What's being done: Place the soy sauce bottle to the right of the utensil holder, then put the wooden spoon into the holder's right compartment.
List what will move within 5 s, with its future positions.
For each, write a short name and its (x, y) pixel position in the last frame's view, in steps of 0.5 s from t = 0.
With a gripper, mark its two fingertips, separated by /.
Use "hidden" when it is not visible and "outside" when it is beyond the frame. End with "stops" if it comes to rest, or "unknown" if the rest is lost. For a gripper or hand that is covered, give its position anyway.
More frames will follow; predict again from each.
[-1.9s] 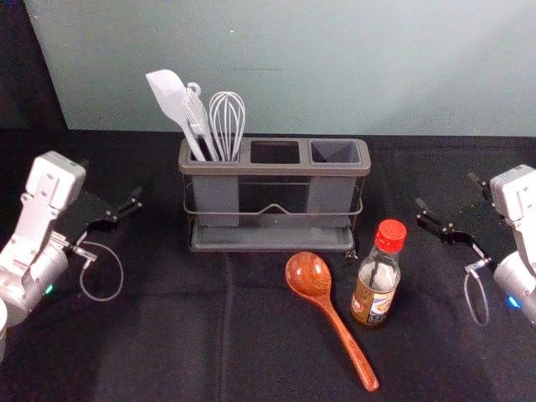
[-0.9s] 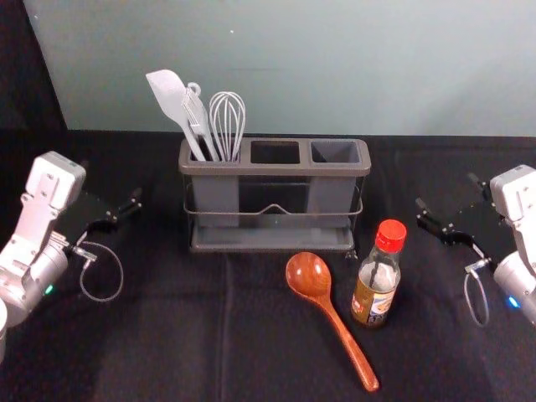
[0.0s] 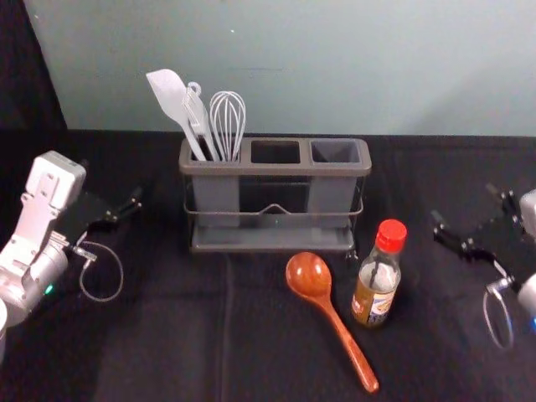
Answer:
soy sauce bottle with red cap: (378, 275) (378, 275) (378, 275) (378, 275) (378, 275) (389, 257) (403, 235) (413, 215) (404, 204) (395, 194) (392, 198)
robot's right gripper: (434, 217)/(485, 190) (440, 262)/(488, 225) (398, 284)/(438, 240) (368, 264)/(407, 225) (356, 249)/(388, 219) (375, 234)/(391, 220) (412, 205)/(429, 193) (412, 171)/(428, 163) (403, 153)/(419, 145) (394, 152)/(411, 144) (393, 149)/(410, 142)

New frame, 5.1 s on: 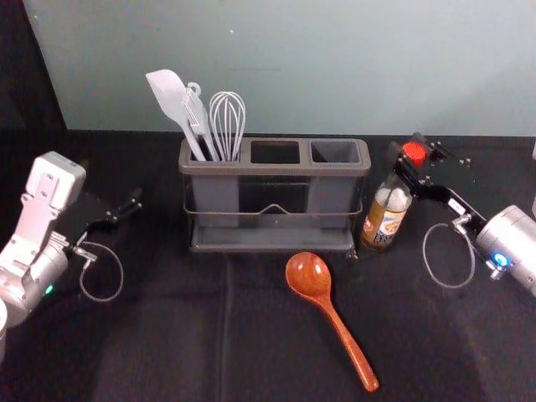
robot's right gripper: (391, 150)/(411, 141) (387, 149)/(424, 134) (398, 136)/(443, 117) (364, 158)/(408, 121) (302, 281)/(334, 235) (301, 302)/(332, 258) (301, 301)/(332, 257) (299, 306)/(337, 269) (300, 308)/(342, 277) (291, 297)/(334, 269) (286, 293)/(328, 266)

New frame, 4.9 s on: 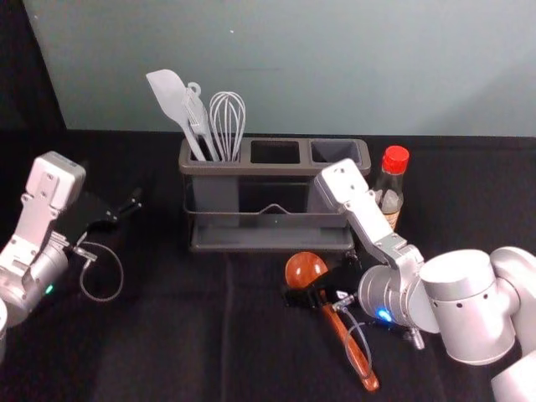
wooden spoon: (329, 313) (329, 313) (328, 314) (328, 306) (323, 285) (355, 210) (389, 173) (394, 168) (392, 142) (351, 78) (342, 48)
robot's right gripper: (285, 294)/(328, 267) (284, 293)/(326, 266) (284, 293)/(325, 267) (284, 281)/(320, 256) (269, 281)/(301, 244) (306, 179)/(353, 145) (358, 135)/(414, 107) (355, 135)/(411, 107) (355, 107)/(409, 79) (312, 50)/(357, 15) (305, 20)/outside

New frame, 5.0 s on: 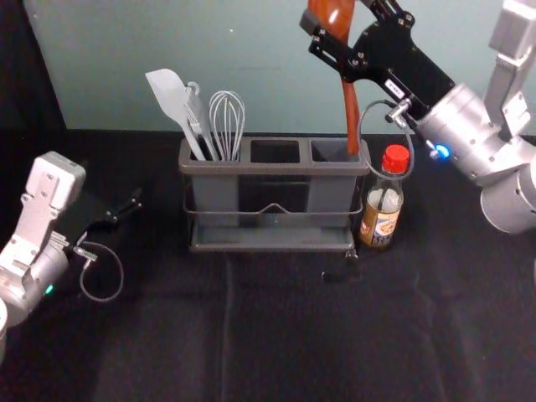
wooden spoon: (342, 48) (333, 55) (326, 75) (324, 107) (327, 127) (325, 141) (321, 152) stops
robot's right gripper: (305, 20)/outside (291, 19)/outside (294, 38)/(337, 11) (294, 84)/(335, 60) (298, 99)/(338, 75) (297, 100)/(346, 73) (302, 90)/(353, 63) (381, 25)/(447, 4) (453, 40)/(523, 21) (449, 91)/(515, 64) (442, 145)/(501, 118)

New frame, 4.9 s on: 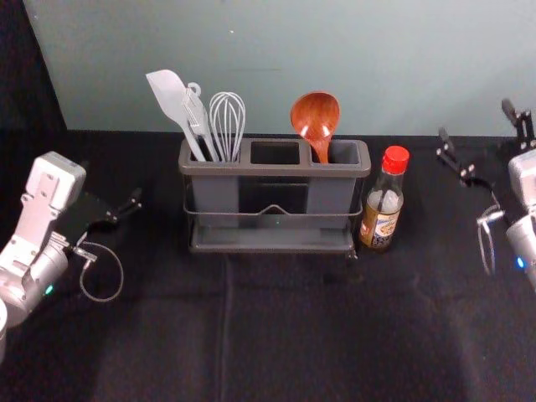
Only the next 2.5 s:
robot's right gripper: (442, 133)/(502, 105) (441, 185)/(495, 161) (428, 212)/(479, 188) (440, 207)/(492, 185) stops

